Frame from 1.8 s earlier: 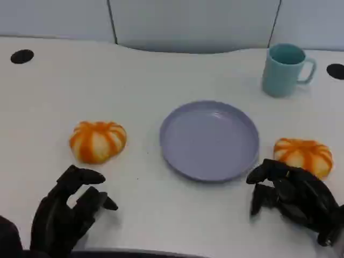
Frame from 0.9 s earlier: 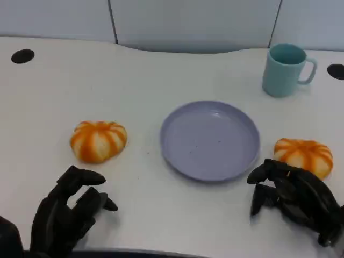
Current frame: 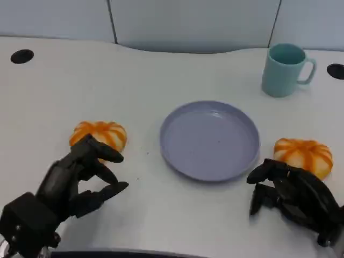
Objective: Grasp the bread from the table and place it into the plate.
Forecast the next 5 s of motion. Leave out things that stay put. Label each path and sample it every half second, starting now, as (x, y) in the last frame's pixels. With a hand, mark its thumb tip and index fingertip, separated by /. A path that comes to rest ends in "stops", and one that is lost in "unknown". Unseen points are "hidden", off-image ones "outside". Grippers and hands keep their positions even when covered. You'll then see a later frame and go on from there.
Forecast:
orange striped bread roll: (98, 142) (98, 142) (98, 142) (98, 142) (98, 142) (98, 142) (98, 142) (97, 142) (97, 148) (97, 151) (105, 137)
left robot hand: (128, 184)/(123, 159) (118, 166)/(120, 123) (101, 154)/(111, 90) (104, 155)/(109, 98) (107, 158)/(106, 107) (111, 169)/(106, 118) (107, 174)/(107, 124) (104, 178)/(107, 129) (104, 176)/(106, 135) (107, 175)/(103, 140) (114, 160)/(108, 126)
right robot hand: (251, 215)/(247, 181) (250, 214)/(246, 181) (250, 214)/(247, 180) (250, 214)/(246, 182) (250, 214)/(246, 183) (249, 214)/(246, 182) (249, 217)/(246, 185) (249, 219)/(246, 187) stops

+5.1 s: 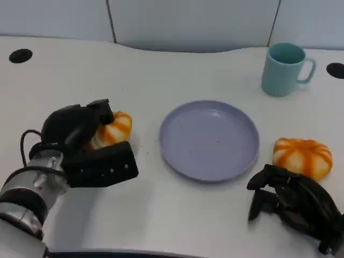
orange striped bread roll: (106, 134) (138, 104) (174, 95) (194, 108) (199, 122) (207, 142) (207, 152) stops
left robot hand: (116, 157)/(110, 122) (142, 132)/(140, 93) (173, 124)/(175, 85) (189, 136)/(196, 97) (195, 149)/(202, 113) (195, 156)/(207, 117) (194, 153)/(208, 109) (192, 149)/(206, 96) (184, 140)/(187, 84) (141, 148)/(150, 101) (116, 173)/(126, 138)
right robot hand: (249, 220)/(247, 188) (249, 220)/(246, 186) (248, 219)/(245, 185) (247, 217)/(244, 183) stops

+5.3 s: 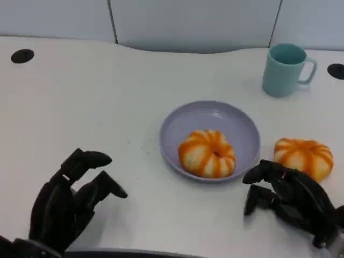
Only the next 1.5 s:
left robot hand: (101, 188)/(111, 161) (99, 204)/(104, 177) (96, 201)/(102, 176) (93, 198)/(100, 175)

